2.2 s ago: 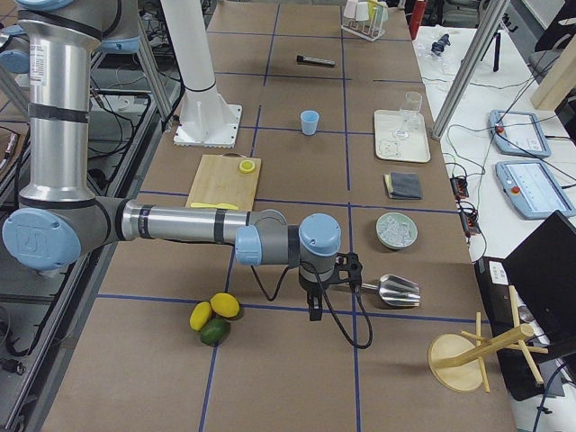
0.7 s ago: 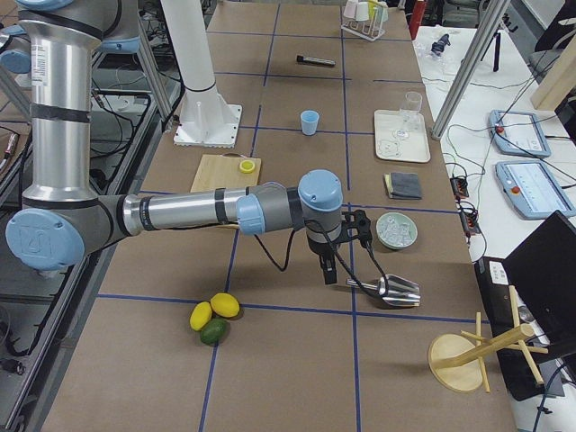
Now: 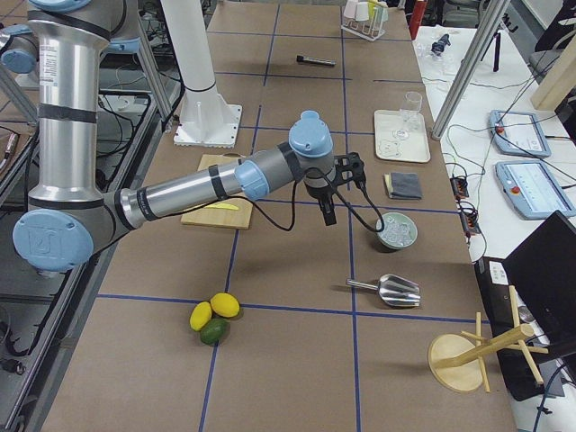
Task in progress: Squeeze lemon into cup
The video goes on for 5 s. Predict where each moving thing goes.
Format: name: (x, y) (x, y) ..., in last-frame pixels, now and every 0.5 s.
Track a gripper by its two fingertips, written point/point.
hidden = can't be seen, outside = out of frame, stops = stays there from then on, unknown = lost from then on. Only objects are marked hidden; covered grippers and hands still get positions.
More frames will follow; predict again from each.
robot's left gripper: outside outside outside/(314, 4) stops
robot's right gripper: (324, 194)/(331, 222) (318, 165)/(322, 187) (299, 134)/(302, 153) (275, 129)/(276, 145) (255, 144)/(257, 160) (246, 153)/(248, 168) (244, 158)/(247, 174) (244, 158)/(247, 174) (245, 160)/(247, 175) stops

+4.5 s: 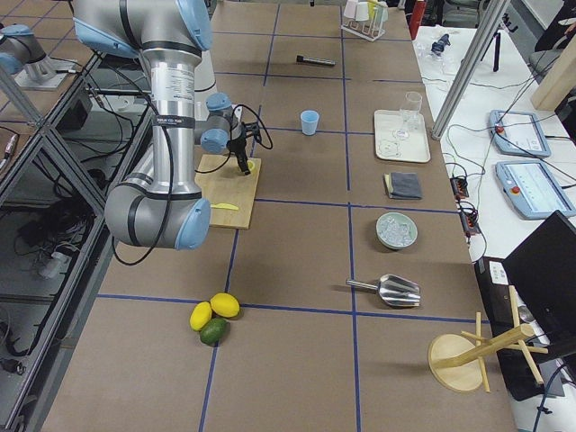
yellow lemon slice: (248, 166) (250, 166) (251, 166) (253, 165) (257, 160) (263, 154) (277, 133) (291, 113) (306, 105) (311, 106) (311, 109)
robot's right gripper: (246, 162)/(249, 174) (248, 163)/(250, 174) (249, 163)/(251, 173) (252, 161)/(254, 171) (257, 155)/(258, 164) (263, 149)/(263, 159) (270, 123)/(271, 131) (289, 106)/(290, 114) (306, 100)/(307, 108) (312, 103)/(313, 110) (311, 106)/(312, 113)

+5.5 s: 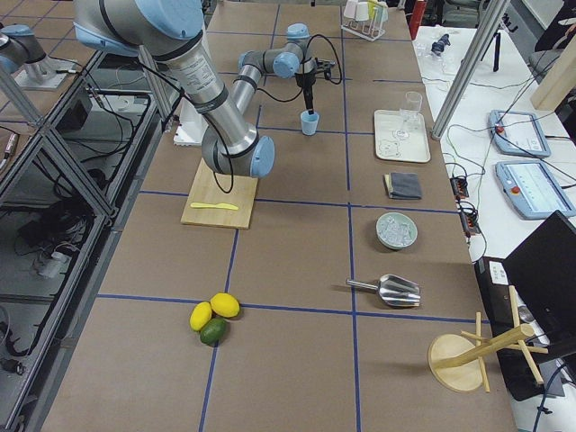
robot's left gripper: outside/(313, 7) outside/(314, 7) outside/(320, 4) outside/(324, 5) (332, 11)/(329, 18) (333, 38)/(332, 43) (331, 54)/(330, 59) (332, 60)/(330, 64) (331, 61)/(330, 65) stops
robot's right gripper: (310, 102)/(311, 115) (314, 107)/(317, 120) (340, 144)/(350, 160) (347, 210)/(355, 233) (324, 264)/(327, 293) (309, 276)/(310, 307) (307, 277)/(308, 309) stops

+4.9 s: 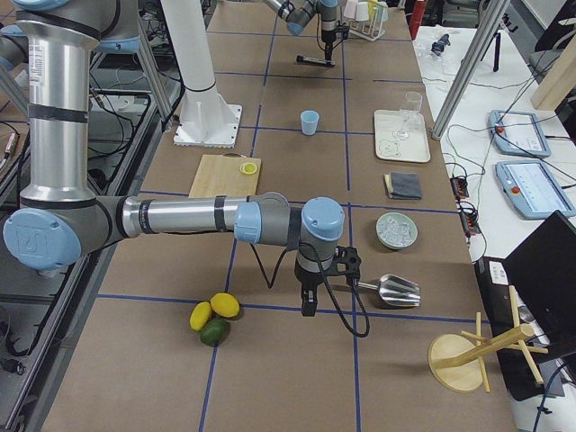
metal muddler with black tip: (316, 61) (318, 57) (323, 51) (332, 43) (327, 49) (322, 55) (320, 68) (317, 81) (316, 90) (315, 97) (313, 104)
robot's left gripper: (329, 63)/(328, 67) (329, 63)/(328, 66) (338, 55)/(335, 57) (346, 41)/(342, 42) (349, 27)/(343, 29) (329, 39)/(322, 40) (323, 58)/(316, 59) (321, 70)/(315, 71) (320, 77)/(314, 79) (321, 84)/(315, 85) (320, 91)/(314, 92)
robot's right gripper: (305, 280)/(306, 312) (304, 280)/(305, 312) (302, 282)/(302, 314) (300, 283)/(300, 315) (298, 285)/(297, 317) (297, 288)/(296, 320) (297, 290)/(295, 322) (297, 292)/(294, 325) (297, 293)/(294, 326) stops

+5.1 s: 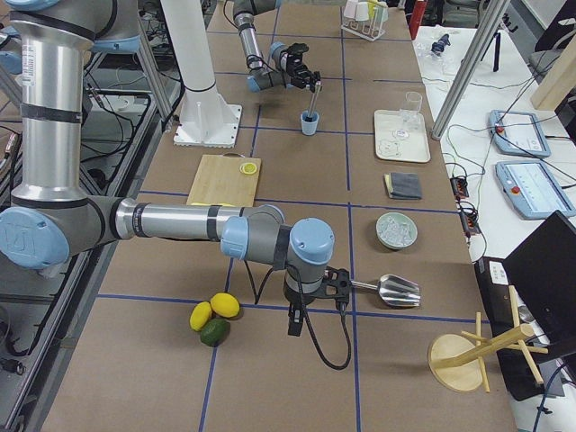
metal muddler with black tip: (313, 104) (314, 96) (314, 88) (315, 84) (322, 75) (326, 65) (325, 60) (323, 54) (322, 54) (321, 59) (321, 63)
robot's left gripper: (320, 91)/(314, 92) (318, 82)/(313, 84) (323, 75)/(317, 75) (328, 73)/(324, 73) (336, 73)/(332, 75) (343, 62)/(341, 66) (337, 58)/(336, 63) (336, 57)/(335, 61) (338, 58)/(337, 62) (336, 63)/(336, 66) (334, 65)/(334, 68)

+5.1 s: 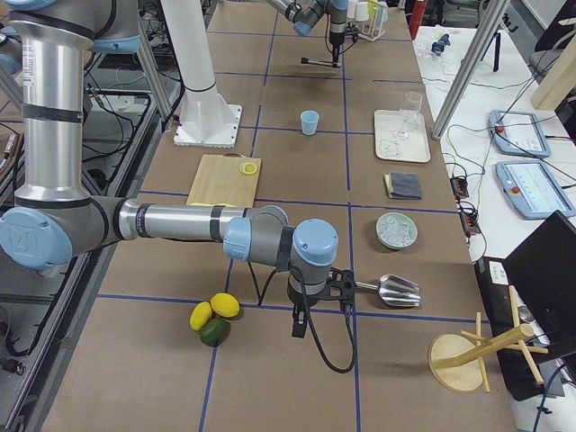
robot's left gripper: (334, 66)/(334, 68) (334, 67)/(334, 70) (333, 69)/(333, 72) (332, 70)/(332, 73) (333, 67)/(332, 73) (334, 55)/(332, 64) (338, 22)/(333, 31) outside/(328, 8) outside stops

